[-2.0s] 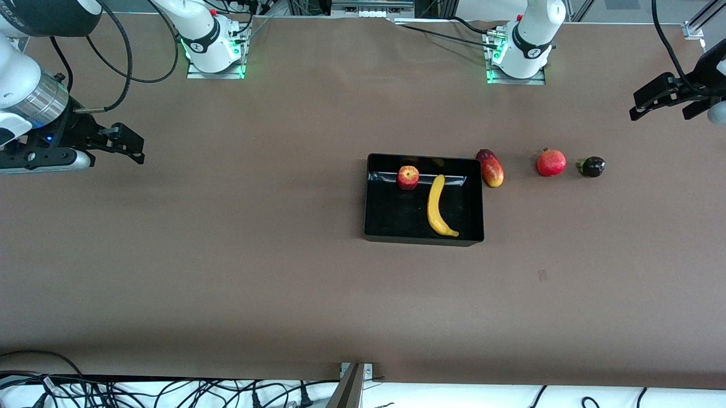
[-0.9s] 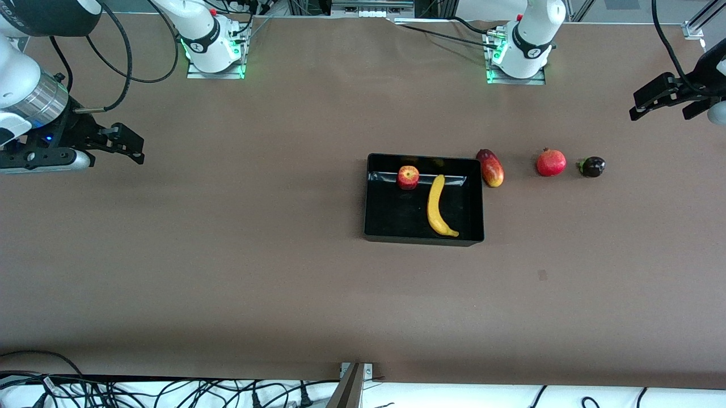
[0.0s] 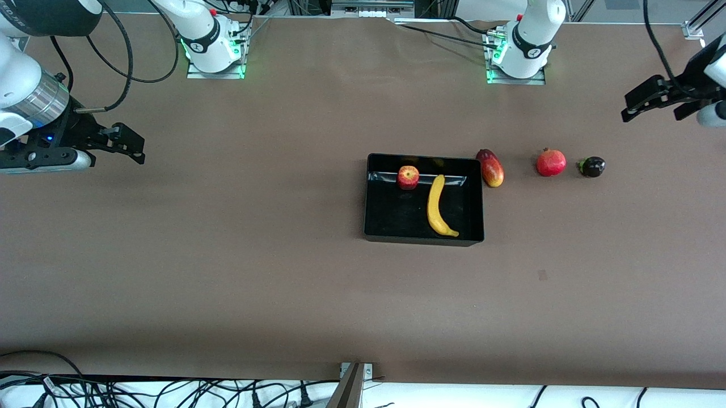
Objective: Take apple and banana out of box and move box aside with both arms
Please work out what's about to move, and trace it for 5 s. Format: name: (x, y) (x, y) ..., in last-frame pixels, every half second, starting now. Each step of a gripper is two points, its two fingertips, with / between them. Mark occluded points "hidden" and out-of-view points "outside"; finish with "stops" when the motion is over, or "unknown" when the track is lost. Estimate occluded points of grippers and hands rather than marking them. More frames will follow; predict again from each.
red-yellow apple: (408, 177) (408, 177) (408, 177) (408, 177) hidden hidden hidden hidden hidden (537, 217) (557, 241)
robot's left gripper: (624, 118)/(672, 117) (547, 173)/(586, 160) (458, 209)/(489, 193) (410, 198)/(439, 186) (398, 185)/(426, 177) (393, 180)/(420, 173) (396, 180)/(416, 175) (398, 182)/(417, 177) (450, 194)/(473, 187) (543, 218)/(567, 216) (543, 243)/(565, 243)

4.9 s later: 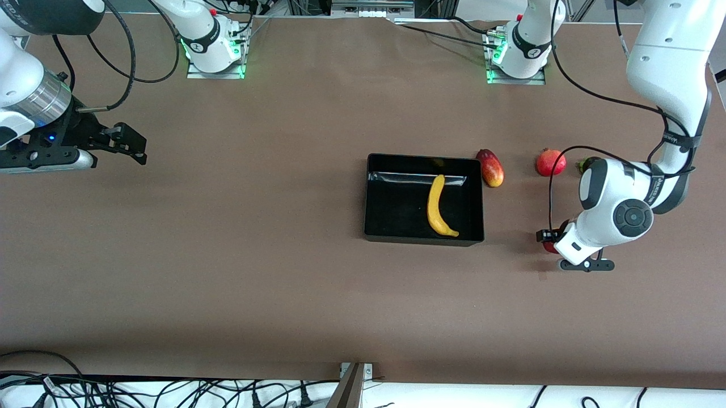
yellow banana: (438, 209) (438, 209) (438, 209) (438, 209) (438, 209) (438, 209) (438, 208) (440, 207) (447, 202) (497, 188) (592, 198)
robot's left gripper: (543, 239)/(565, 239) (544, 246)/(566, 246) (542, 248)/(573, 248) (536, 242)/(568, 239) (462, 223)/(493, 212) (427, 213)/(456, 204) (424, 208)/(452, 199) (424, 205)/(448, 197) (428, 202)/(439, 199) (462, 191)/(474, 186) (586, 190)/(600, 190)

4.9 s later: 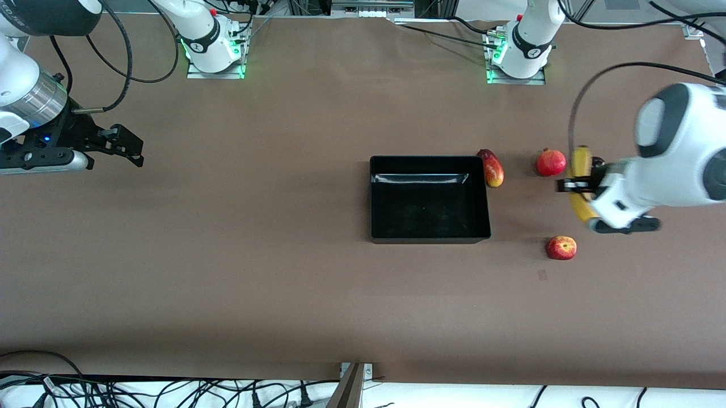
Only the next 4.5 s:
yellow banana: (583, 190) (629, 230) (637, 253) (616, 254) (609, 253) stops
black rectangular box: (430, 199) (430, 199) (430, 199) (430, 199) (430, 199) (420, 202) (376, 211) (273, 221) (218, 204) (214, 201)
robot's left gripper: (561, 186)/(575, 185) (637, 221)/(650, 223) (617, 247)/(630, 249) (596, 249)/(607, 251) (589, 248)/(615, 251) (599, 218)/(636, 223) (608, 174)/(655, 180) (592, 143)/(642, 150) (613, 139)/(662, 144) (629, 129)/(679, 133)
robot's right gripper: (93, 165)/(139, 163) (97, 164)/(143, 161) (212, 179)/(251, 170) (325, 189)/(357, 184) (354, 190)/(385, 187) (362, 197)/(372, 196) (322, 217)/(323, 217) (207, 231)/(208, 231) (155, 208)/(157, 208) (152, 208)/(161, 207)

